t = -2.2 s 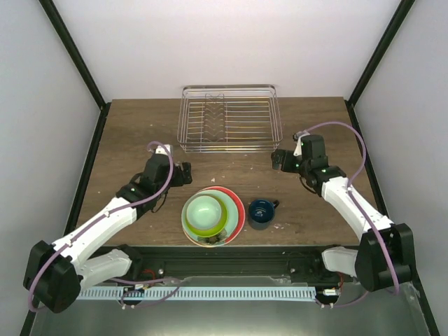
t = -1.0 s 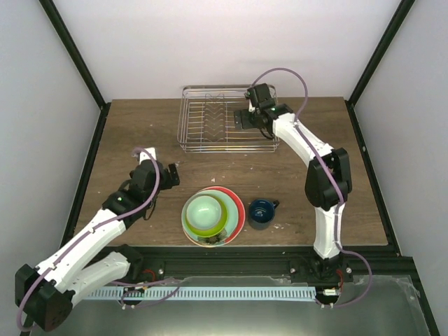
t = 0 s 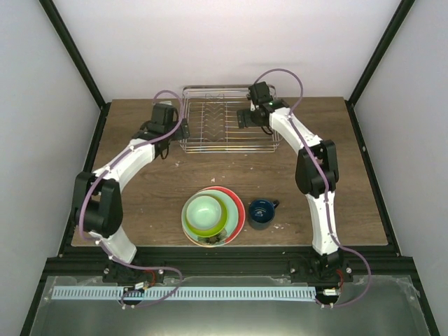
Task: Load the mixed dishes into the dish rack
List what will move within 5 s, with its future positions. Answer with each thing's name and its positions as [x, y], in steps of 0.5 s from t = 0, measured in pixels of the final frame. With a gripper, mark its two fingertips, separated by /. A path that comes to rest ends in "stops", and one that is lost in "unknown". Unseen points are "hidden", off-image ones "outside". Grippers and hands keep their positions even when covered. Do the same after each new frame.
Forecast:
wire dish rack: [230, 120] [230, 120] [230, 120] [231, 123] [233, 128] [235, 135] [237, 137] stops
robot's left gripper: [158, 126]/[183, 124] [165, 132]/[188, 130] [165, 136]/[189, 134] [165, 138]/[188, 136] [166, 146]/[190, 144] [167, 155]/[191, 154] [166, 158]/[191, 156] [163, 148]/[188, 147] [151, 163]/[177, 162] [166, 193]/[190, 194] [182, 208]/[206, 211]
robot's right gripper: [241, 121]/[263, 119] [242, 126]/[264, 123] [245, 138]/[267, 134] [247, 141]/[270, 138] [251, 148]/[273, 145] [255, 157]/[279, 154] [254, 161]/[278, 158] [249, 127]/[273, 123] [268, 132]/[295, 130] [274, 154]/[301, 154] [274, 155]/[302, 156]

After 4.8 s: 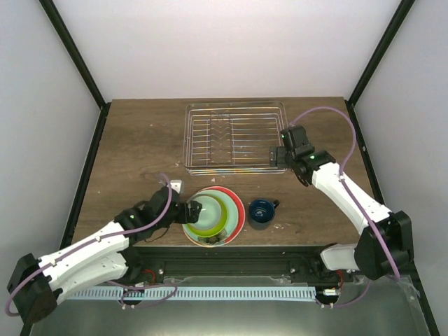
pale green bowl: [204, 212] [204, 212] [204, 212] [203, 213] [206, 207] [214, 176] [219, 160] [227, 170] [230, 171] [230, 169] [229, 167]
robot's left gripper: [178, 203]/[202, 206] [180, 207]/[204, 210] [183, 209]/[196, 210] [192, 209]/[194, 209] [196, 205]/[199, 206] [209, 173]/[211, 173] [215, 152]/[215, 152] [227, 166]/[227, 166] [231, 167]/[230, 167] [230, 166]/[230, 166] [230, 163]/[229, 163]
robot's right gripper: [274, 154]/[301, 154] [274, 157]/[302, 157] [274, 157]/[301, 158] [274, 157]/[301, 158] [261, 163]/[286, 161] [248, 170]/[264, 161] [253, 185]/[257, 172] [249, 183]/[248, 169] [241, 184]/[239, 171] [239, 181]/[237, 170] [239, 177]/[237, 167]

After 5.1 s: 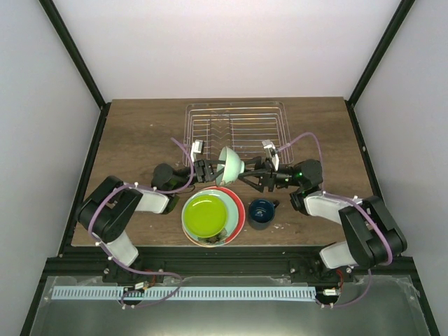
pale green bowl: [229, 166] [228, 165] [228, 163] [226, 161] [227, 160] [238, 151] [248, 118] [257, 106] [265, 120] [267, 126] [265, 127]
robot's left gripper: [230, 162]/[229, 162] [229, 161]/[229, 161] [229, 160]/[228, 160] [230, 161]/[230, 161] [228, 164]/[227, 163] [211, 160]/[210, 159] [194, 141]/[200, 143] [164, 158]/[179, 158] [150, 168]/[168, 167] [151, 170]/[169, 169] [153, 171]/[170, 170]
robot's right gripper: [239, 176]/[237, 167] [239, 174]/[237, 165] [238, 172]/[236, 164] [236, 169]/[235, 162] [236, 167]/[236, 161] [247, 160]/[251, 155] [254, 124]/[263, 122] [260, 107]/[273, 108] [267, 118]/[280, 118] [266, 127]/[279, 126] [262, 125]/[279, 123]

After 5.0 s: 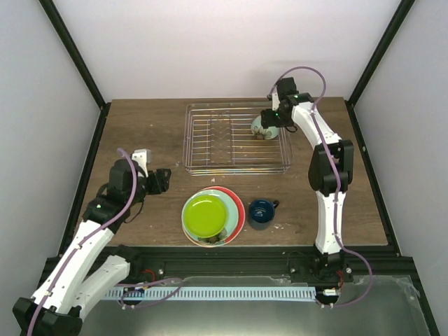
dark blue mug: [262, 213] [262, 213] [262, 213] [262, 213] [262, 213] [262, 213] [262, 213] [262, 214] [263, 215] [265, 217] [258, 205]
robot's left gripper: [153, 171]/[170, 170] [161, 179]/[177, 180] [174, 192]/[188, 194] [182, 203]/[196, 206] [184, 203]/[198, 206] [186, 202]/[200, 206] [223, 196]/[236, 203] [247, 198]/[260, 207] [251, 207]/[257, 211] [256, 209]/[257, 210] [247, 190]/[248, 191]
robot's right gripper: [262, 124]/[279, 123] [262, 124]/[281, 121] [259, 153]/[277, 150] [263, 161]/[281, 159] [264, 161]/[282, 158] [264, 163]/[283, 161] [276, 161]/[298, 160] [301, 155]/[324, 158] [299, 155]/[322, 159] [295, 154]/[323, 158] [284, 153]/[310, 155]

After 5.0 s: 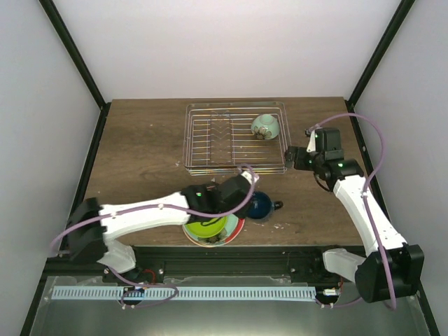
dark blue mug: [260, 207] [222, 184] [213, 174] [223, 175] [226, 176] [228, 176] [228, 176] [229, 176] [225, 178] [224, 166] [227, 148]
robot's left gripper: [249, 195]/[250, 196] [208, 177]/[209, 177] [200, 169]/[201, 170] [210, 172]/[212, 173] [214, 173]/[215, 173] [215, 173]/[216, 174] [216, 175]/[217, 175] [218, 175]/[219, 176] [209, 170]/[224, 176] [202, 173]/[222, 180] [200, 164]/[223, 173]
robot's right gripper: [286, 153]/[312, 156] [264, 157]/[283, 158] [256, 160]/[262, 162] [250, 163]/[253, 168] [238, 167]/[240, 170] [238, 167]/[239, 169] [239, 169]/[240, 171] [240, 169]/[241, 171] [236, 170]/[236, 171] [233, 160]/[233, 161] [239, 141]/[241, 142]

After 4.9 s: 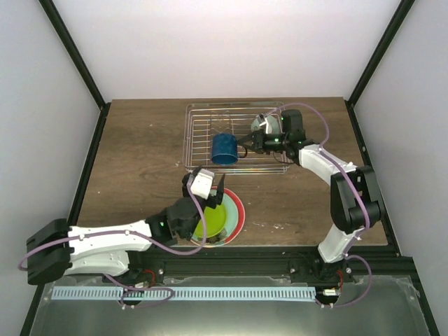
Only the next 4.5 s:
dark blue mug: [225, 149] [239, 141] [252, 141] [265, 141] [271, 141] [273, 140] [273, 143] [272, 146] [272, 150] [272, 150]
robot's left gripper: [202, 166]/[224, 175] [187, 163]/[210, 170] [187, 166]/[210, 173] [190, 168]/[212, 175] [190, 169]/[213, 175] [188, 167]/[211, 173] [187, 168]/[210, 174] [186, 169]/[209, 174] [187, 170]/[210, 175] [175, 192]/[197, 194]
robot's right gripper: [238, 142]/[239, 143] [251, 135]/[253, 136] [262, 136]/[264, 136] [274, 140]/[277, 140] [281, 137]/[284, 137] [281, 139]/[284, 139] [278, 141]/[283, 141] [273, 147]/[284, 146] [272, 147]/[292, 146] [274, 145]/[293, 145]

